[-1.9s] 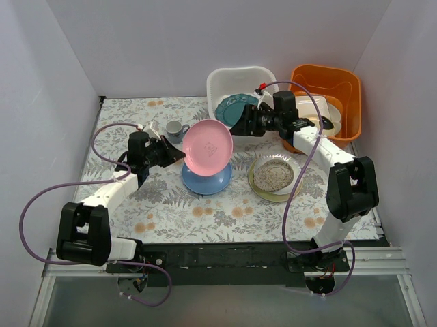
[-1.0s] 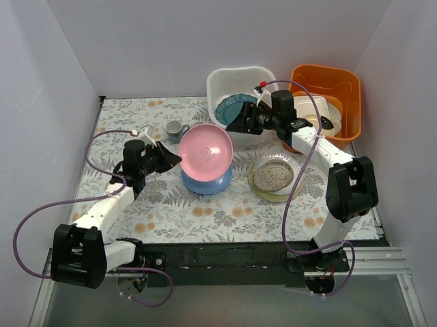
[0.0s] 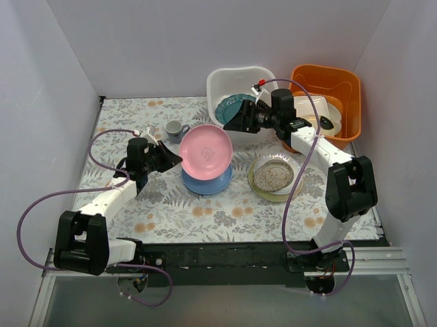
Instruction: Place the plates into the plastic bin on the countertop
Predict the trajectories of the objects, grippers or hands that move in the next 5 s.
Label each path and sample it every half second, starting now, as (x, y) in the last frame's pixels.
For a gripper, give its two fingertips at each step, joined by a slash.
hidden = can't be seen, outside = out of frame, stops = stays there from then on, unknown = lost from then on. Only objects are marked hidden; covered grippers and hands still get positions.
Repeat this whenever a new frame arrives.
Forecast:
pink plate: (206, 153) (206, 151) (207, 149) (205, 148) (206, 139) (218, 111) (238, 94) (241, 99) (240, 108) stops
robot's left gripper: (181, 159)/(181, 158) (181, 158)/(182, 157) (182, 155)/(183, 155) (174, 158)/(190, 150) (172, 155)/(188, 148) (169, 152)/(186, 146) (169, 152)/(186, 146) (171, 154)/(187, 149) stops
robot's right gripper: (223, 127)/(232, 129) (214, 140)/(216, 140) (216, 140)/(218, 140) (213, 142)/(214, 142) (212, 127)/(214, 128) (230, 101)/(232, 102) (252, 87)/(254, 87) (254, 94)/(256, 95) (253, 105)/(255, 105) (244, 100)/(259, 105) (254, 79)/(270, 84)

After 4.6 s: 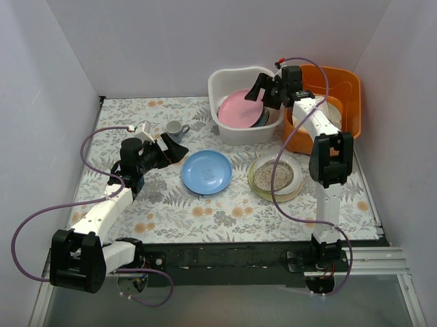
blue plate: (206, 172) (206, 172) (206, 172) (207, 171) (208, 170) (207, 165) (207, 158) (207, 154) (207, 154) (206, 156) (204, 157)
robot's left gripper: (171, 155)/(187, 149) (171, 157)/(188, 151) (172, 168)/(189, 160) (179, 177)/(190, 170) (186, 176)/(187, 176) (185, 174)/(186, 174) (185, 165)/(185, 164) (184, 161)/(185, 160) (184, 160)/(185, 160) (183, 160)/(187, 158) (178, 161)/(193, 153)
robot's right gripper: (246, 98)/(262, 103) (254, 77)/(271, 82) (252, 96)/(265, 100) (249, 113)/(260, 115) (248, 118)/(259, 120) (241, 123)/(251, 124) (221, 142)/(231, 141) (220, 148)/(230, 147) (223, 149)/(224, 149) (221, 150)/(221, 150) (220, 151)/(221, 151)

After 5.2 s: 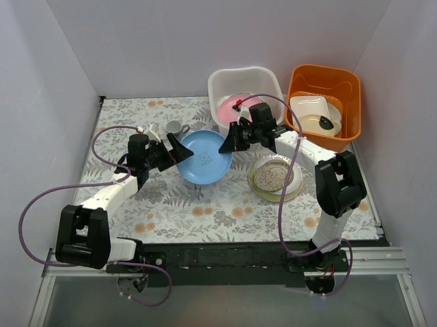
blue plate: (204, 157) (210, 134) (221, 116) (233, 98) (244, 89) (242, 103) (241, 108) stops
robot's left gripper: (178, 160)/(193, 152) (175, 153)/(191, 148) (174, 154)/(190, 149) (175, 155)/(190, 150) (176, 156)/(191, 151) (176, 158)/(192, 152) (178, 157)/(193, 151) (184, 159)/(199, 154) (202, 164)/(216, 159) (225, 172)/(239, 169) (248, 179)/(259, 177)
robot's right gripper: (220, 150)/(221, 150) (225, 133)/(226, 133) (238, 110)/(239, 110) (251, 96)/(252, 97) (261, 91)/(261, 91) (259, 97)/(261, 98) (256, 94)/(269, 99) (257, 89)/(271, 93) (260, 102)/(273, 106) (263, 118)/(278, 121) (265, 124)/(279, 127)

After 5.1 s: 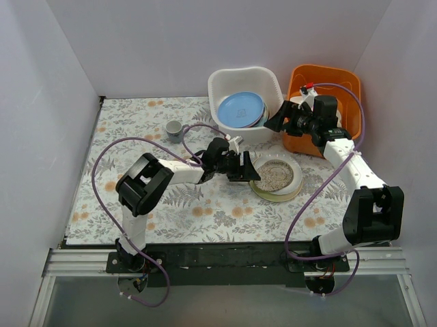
speckled beige plate: (273, 175) (275, 179) (275, 180) (273, 175) (259, 166) (246, 158) (239, 153) (234, 148) (232, 148) (229, 150) (228, 141)
robot's left gripper: (250, 180)/(260, 178) (257, 180)/(258, 179) (256, 181)/(257, 181) (254, 176)/(255, 176) (240, 167)/(241, 166) (218, 156)/(219, 155) (217, 154)/(218, 154) (215, 155)/(216, 155) (215, 155)/(215, 155) (209, 154)/(223, 151) (207, 155)/(222, 152)
robot's right gripper: (265, 124)/(279, 127) (266, 123)/(281, 126) (266, 123)/(280, 127) (266, 124)/(280, 127) (265, 123)/(280, 126) (253, 128)/(267, 130) (239, 134)/(250, 135) (242, 138)/(242, 138) (239, 137)/(240, 137) (237, 140)/(239, 140) (236, 132)/(237, 132)

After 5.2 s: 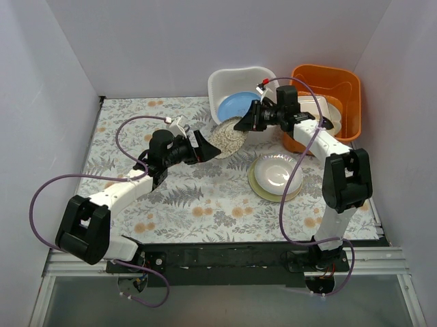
speckled beige plate: (228, 138) (236, 111) (242, 103) (243, 107) (241, 112) stops
robot's left gripper: (205, 153)/(221, 151) (204, 154)/(220, 152) (204, 155)/(220, 152) (205, 156)/(220, 154) (206, 158)/(221, 156) (209, 161)/(224, 157) (219, 163)/(233, 160) (240, 172)/(251, 170) (250, 176)/(261, 174) (259, 179)/(267, 178) (265, 178)/(266, 177)
robot's right gripper: (235, 127)/(236, 127) (244, 102)/(246, 102) (252, 94)/(253, 95) (253, 99)/(254, 100) (253, 100)/(262, 104) (257, 81)/(271, 85) (256, 98)/(270, 103) (263, 105)/(277, 109) (266, 108)/(280, 112) (269, 107)/(283, 111) (268, 111)/(282, 115)

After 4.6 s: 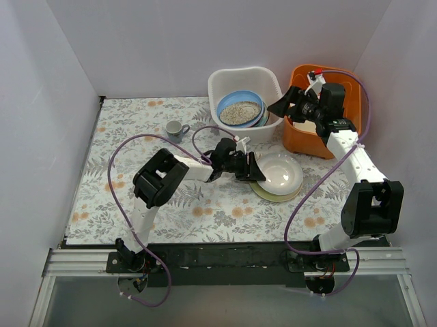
white fluted plate: (279, 174) (279, 174) (276, 174) (259, 161) (240, 150) (234, 147) (235, 145) (235, 143) (236, 144) (233, 136) (234, 117)
robot's left gripper: (261, 180)/(265, 179) (265, 178)/(266, 177) (258, 177)/(259, 177) (243, 166)/(244, 166) (220, 157)/(221, 157) (220, 152)/(221, 152) (218, 151)/(219, 151) (217, 151)/(220, 150) (213, 152)/(223, 148) stops
robot's right gripper: (269, 108)/(282, 111) (268, 111)/(281, 115) (268, 112)/(280, 115) (266, 117)/(278, 120) (258, 125)/(270, 128) (250, 133)/(260, 135) (247, 138)/(247, 138) (247, 138)/(247, 138) (247, 139)/(247, 139) (245, 133)/(246, 133) (246, 113)/(246, 113)

